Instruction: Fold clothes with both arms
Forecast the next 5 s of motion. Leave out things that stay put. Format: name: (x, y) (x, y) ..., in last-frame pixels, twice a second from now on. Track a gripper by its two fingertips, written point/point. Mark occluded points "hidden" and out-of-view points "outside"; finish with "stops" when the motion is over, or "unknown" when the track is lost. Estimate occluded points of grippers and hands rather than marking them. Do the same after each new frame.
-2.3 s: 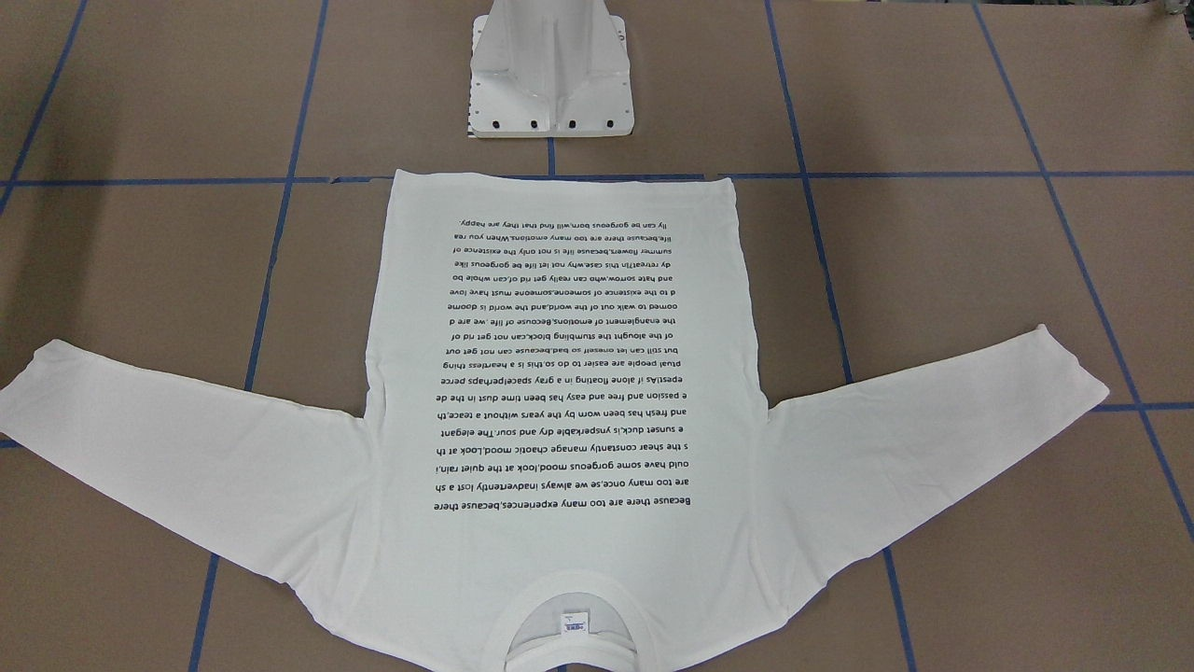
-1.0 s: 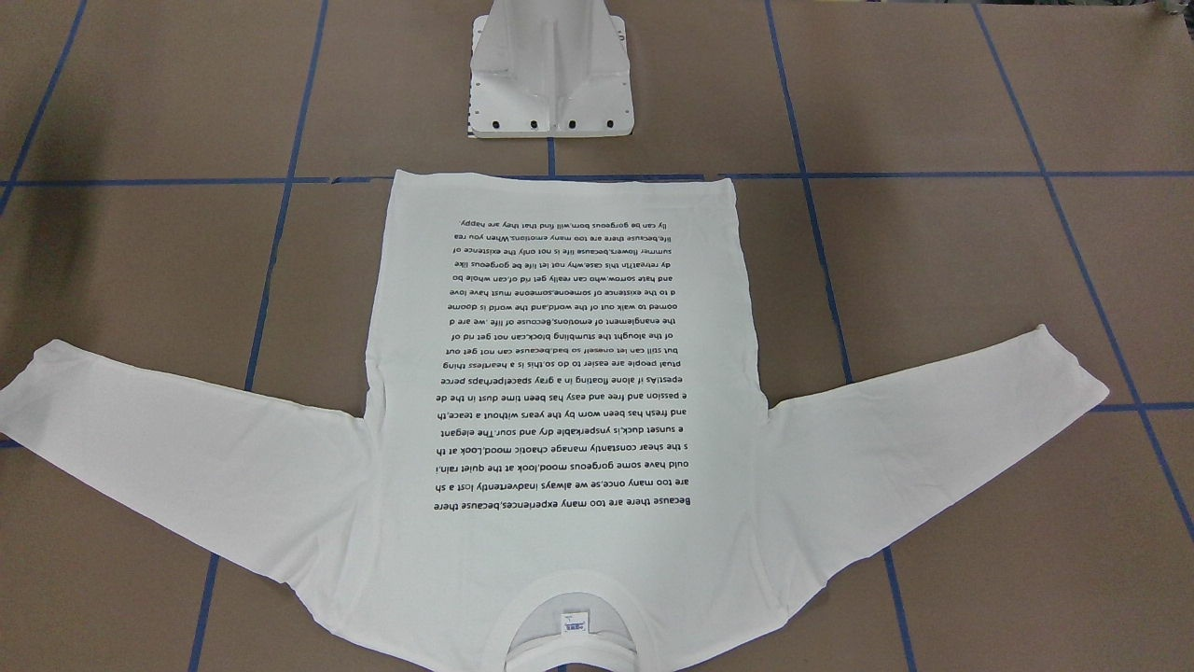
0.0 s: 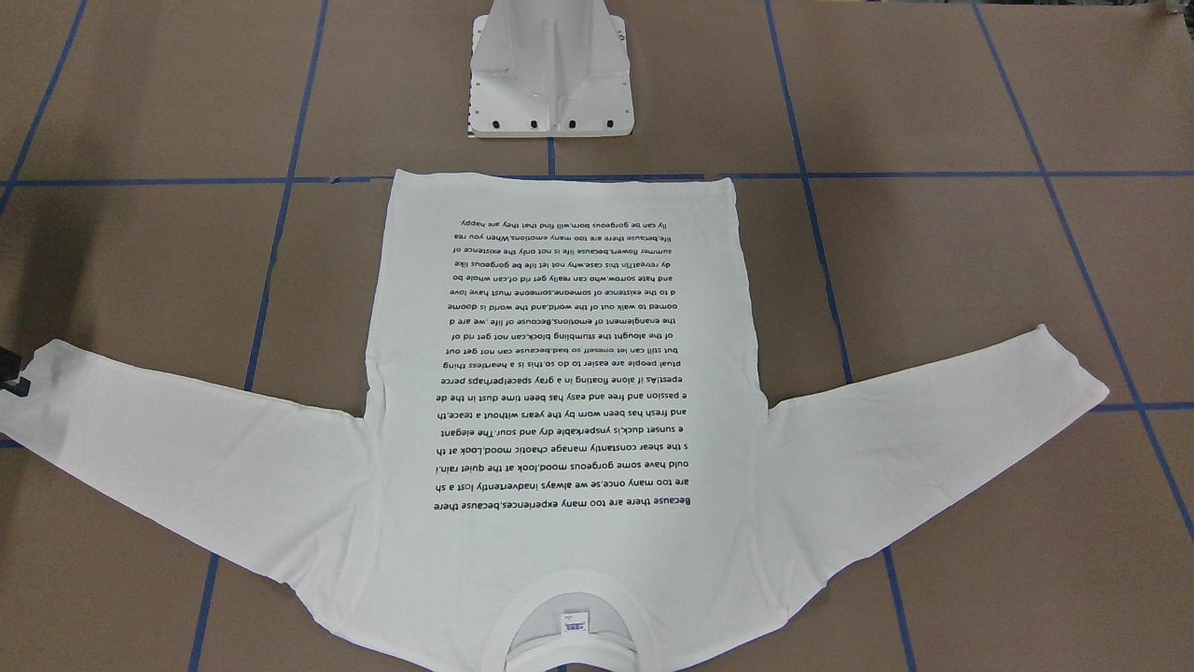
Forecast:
white long-sleeve printed shirt: (562, 444) (562, 444) (562, 444) (562, 444) (567, 444) (572, 443) (581, 443) (599, 444) (613, 444) stops
robot's right gripper: (25, 393)/outside (37, 398)/outside (35, 403)/outside (8, 409)/(6, 409) outside (62, 376)/(60, 376) (213, 369)/(211, 369) (388, 398)/(386, 398) (575, 426)/(574, 426) (660, 420)/(659, 420) (697, 413)/(693, 412)

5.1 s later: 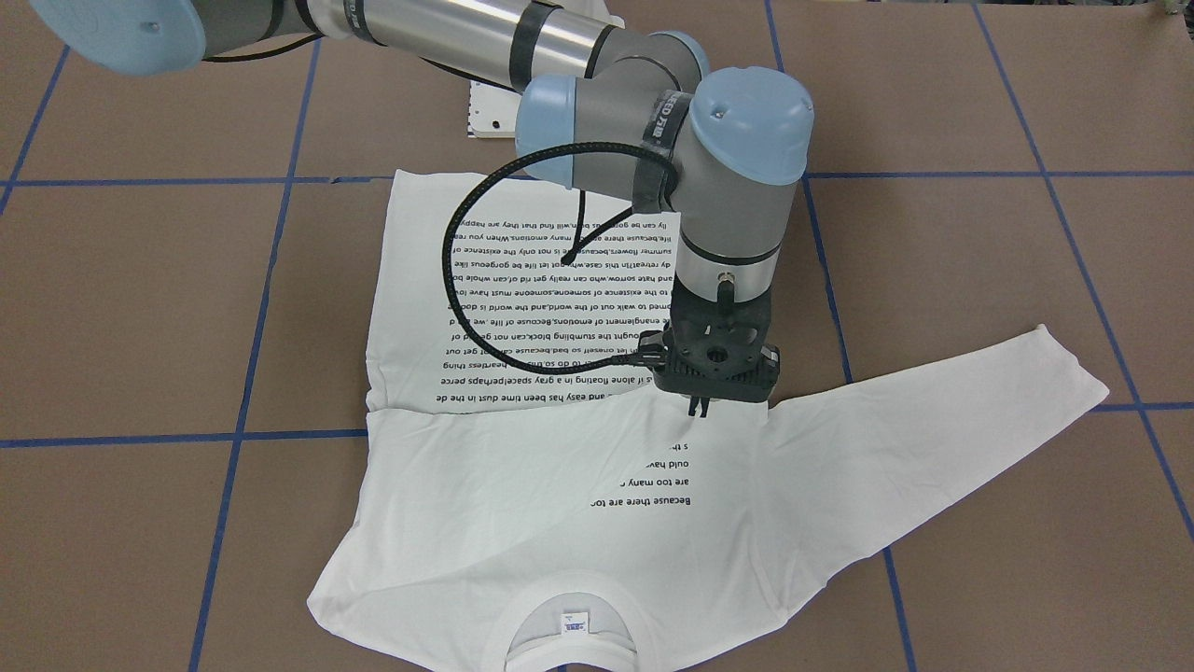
robot's left gripper: outside outside outside outside outside/(1184, 277) outside/(1139, 279) (1145, 314)/(1078, 299) (1082, 322)/(1021, 307) (1062, 329)/(1007, 315) (1051, 333)/(1010, 322) (1052, 334)/(1014, 324)
robot's right gripper: (700, 412)/(696, 412) (732, 415)/(686, 408) (721, 423)/(634, 416) (588, 449)/(494, 452) (414, 472)/(316, 489) (134, 450)/(29, 485) outside outside stops

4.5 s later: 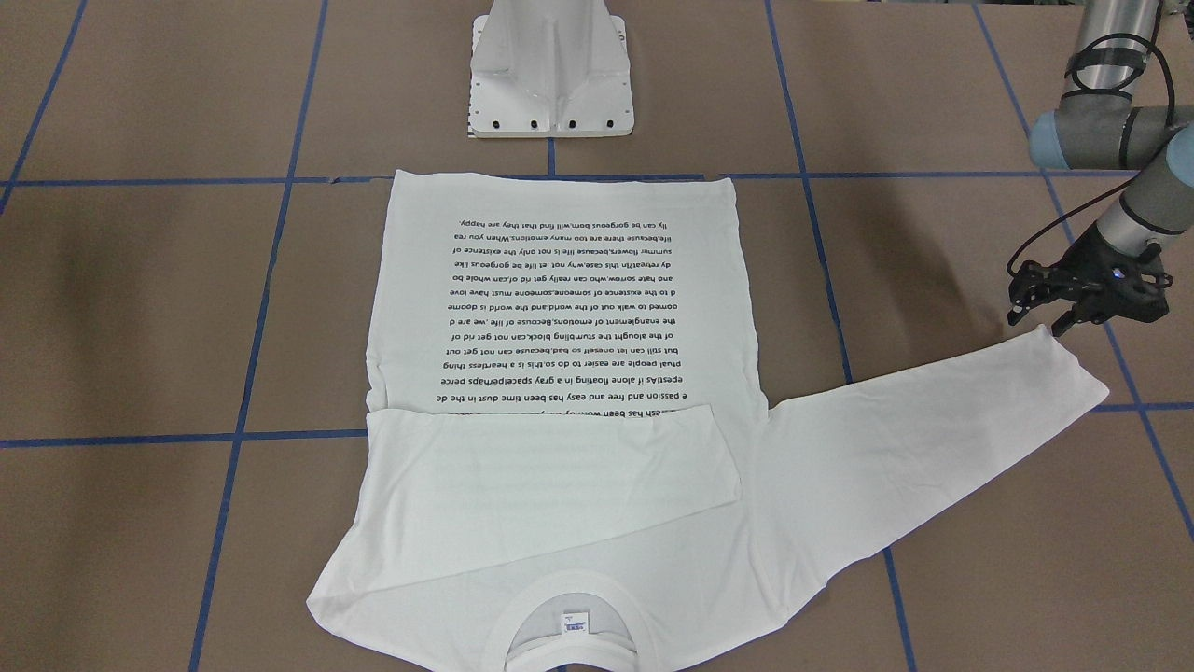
white long-sleeve printed shirt: (619, 444) (619, 444) (618, 445) (616, 446) (613, 448) (600, 447) (581, 446) (565, 444) stops
robot's left gripper: (1052, 333)/(1010, 322) (1052, 334)/(1014, 324) (1033, 331)/(1032, 331) (1029, 337)/(1028, 336) (1021, 378)/(1021, 377) (894, 396)/(893, 395) (669, 349)/(669, 348) (543, 327)/(542, 327) (481, 321)/(480, 320) (481, 314)/(442, 296) (557, 328)/(491, 301)
robot's right gripper: outside outside outside outside outside outside outside outside outside outside (30, 350)/outside

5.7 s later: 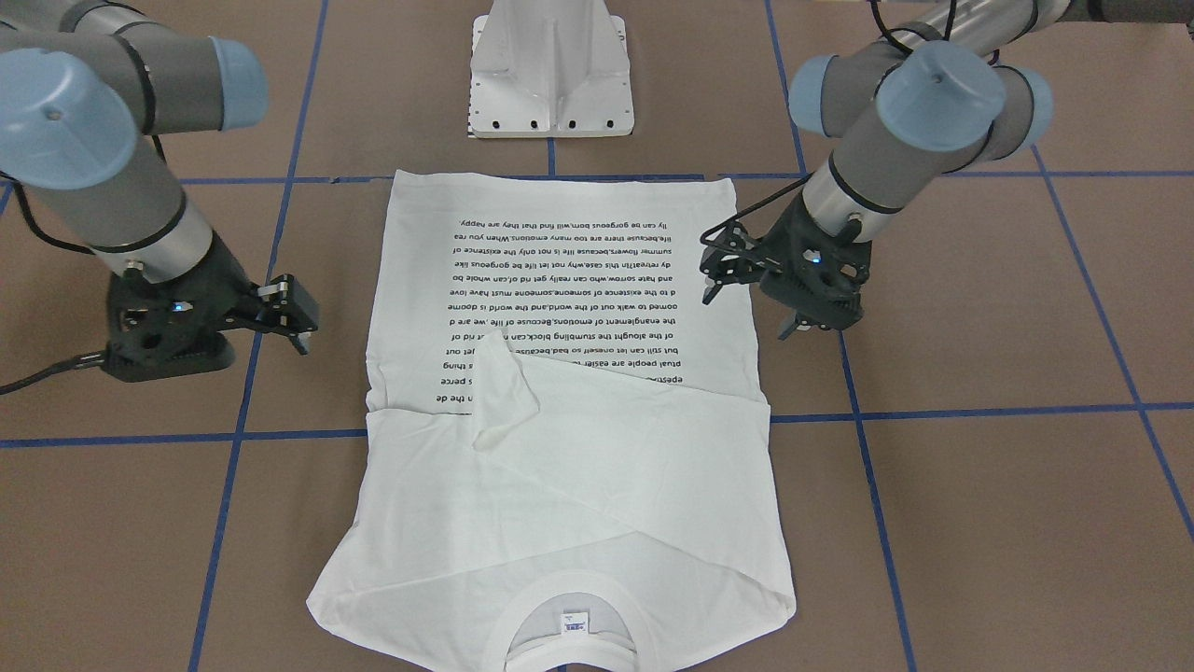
robot's left gripper: (776, 334)/(709, 301) (850, 334)/(784, 297) (854, 334)/(788, 297) (854, 334)/(788, 297) (854, 334)/(788, 297) (854, 334)/(788, 297) (854, 333)/(788, 296) (852, 331)/(786, 294) (851, 329)/(785, 291) (850, 329)/(784, 291) (856, 304)/(789, 274)
robot's right gripper: (305, 350)/(217, 362) (459, 372)/(380, 374) (545, 404)/(475, 401) (558, 411)/(496, 408) (554, 409)/(505, 407) (545, 410)/(512, 409) (537, 410)/(517, 410) (512, 412)/(511, 412) (455, 398)/(454, 398) (405, 399)/(399, 399) (429, 354)/(370, 359)

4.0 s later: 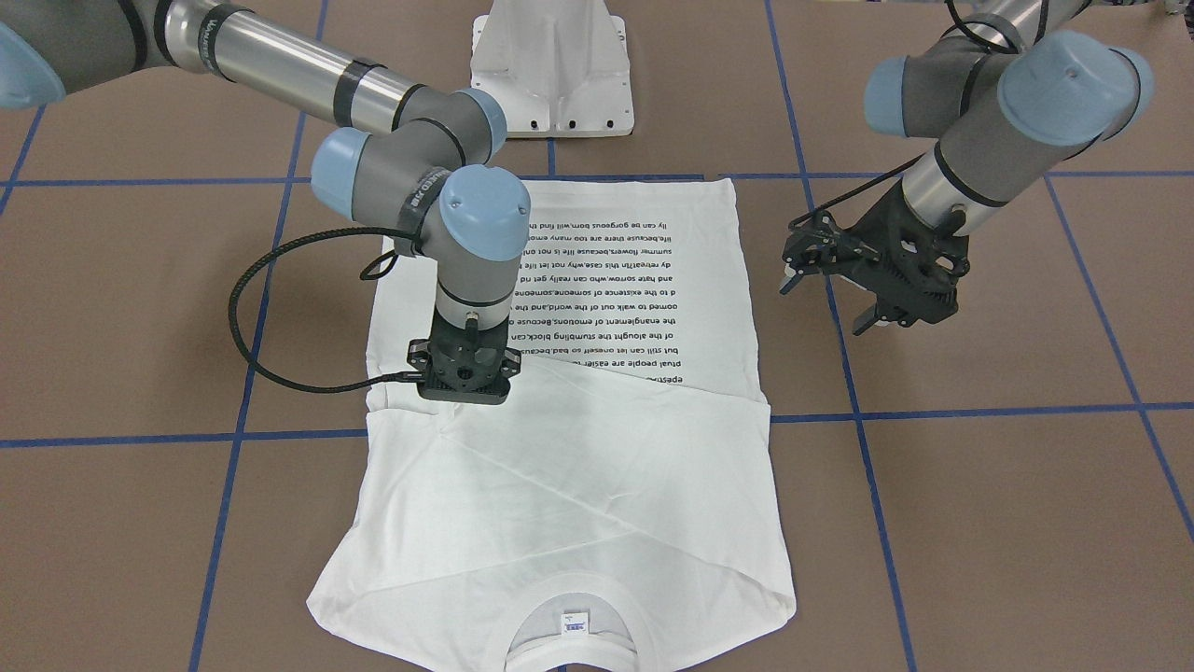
robot's left gripper: (851, 329)/(785, 291) (850, 329)/(784, 291) (856, 308)/(788, 278) (820, 241)/(755, 220) (758, 196)/(702, 184) (739, 185)/(689, 179) (737, 192)/(696, 188) (736, 192)/(697, 189) (722, 193)/(707, 192) (707, 183)/(705, 183) (695, 166)/(693, 166)
robot's right gripper: (461, 398)/(460, 398) (405, 399)/(401, 399) (431, 361)/(373, 365) (413, 245)/(345, 250) (411, 192)/(351, 197) (414, 181)/(356, 186) (415, 181)/(356, 185) (415, 180)/(356, 185) (415, 180)/(356, 185) (414, 176)/(357, 178) (430, 165)/(378, 161)

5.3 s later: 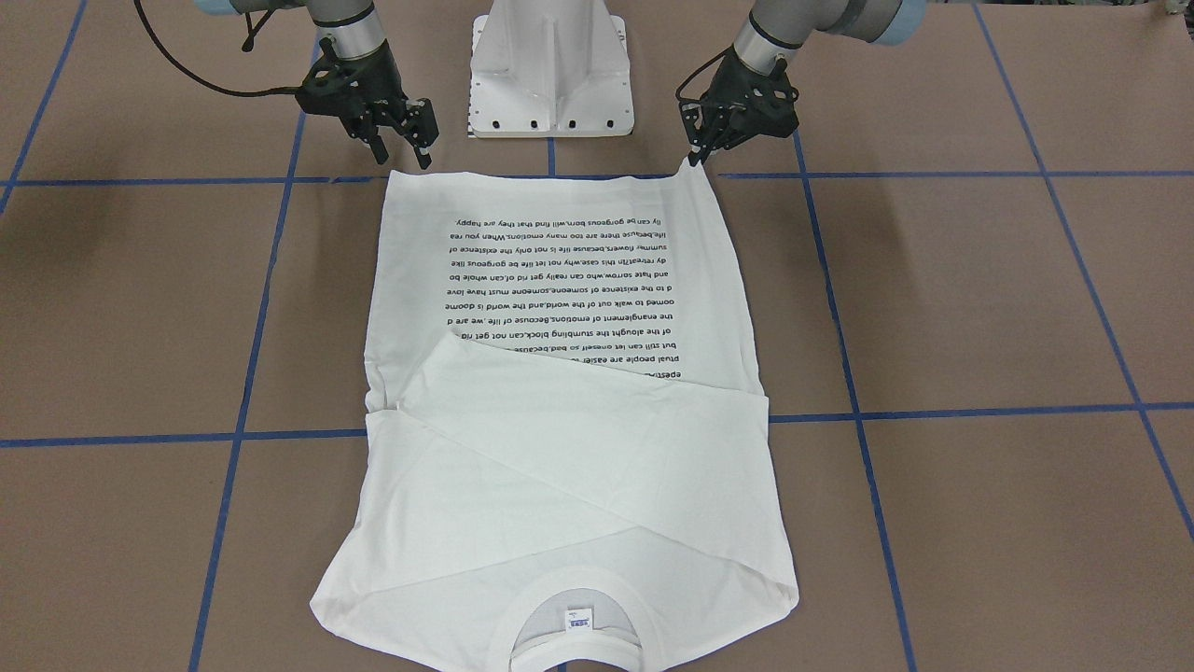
white long-sleeve printed shirt: (560, 442) (560, 442) (560, 442) (559, 442) (557, 434) (551, 394) (546, 354) (543, 344) (543, 369) (543, 395) (543, 396)
robot's left gripper: (694, 165)/(692, 165) (693, 165)/(691, 165) (693, 165)/(691, 165) (692, 165)/(691, 164) (691, 125)/(689, 124) (706, 26)/(704, 25) (710, 94)/(707, 93) (758, 209)/(755, 209) (761, 314)/(758, 314) (758, 398)/(755, 398) (757, 418)/(755, 418)
robot's right gripper: (427, 169)/(385, 164) (416, 184)/(379, 178) (411, 192)/(382, 186) (395, 190)/(394, 190) (367, 117)/(366, 117) (324, 52)/(322, 52) (327, 122)/(326, 122) (299, 220)/(298, 219) (314, 344)/(313, 344) (330, 442)/(329, 441) (328, 468)/(327, 468)

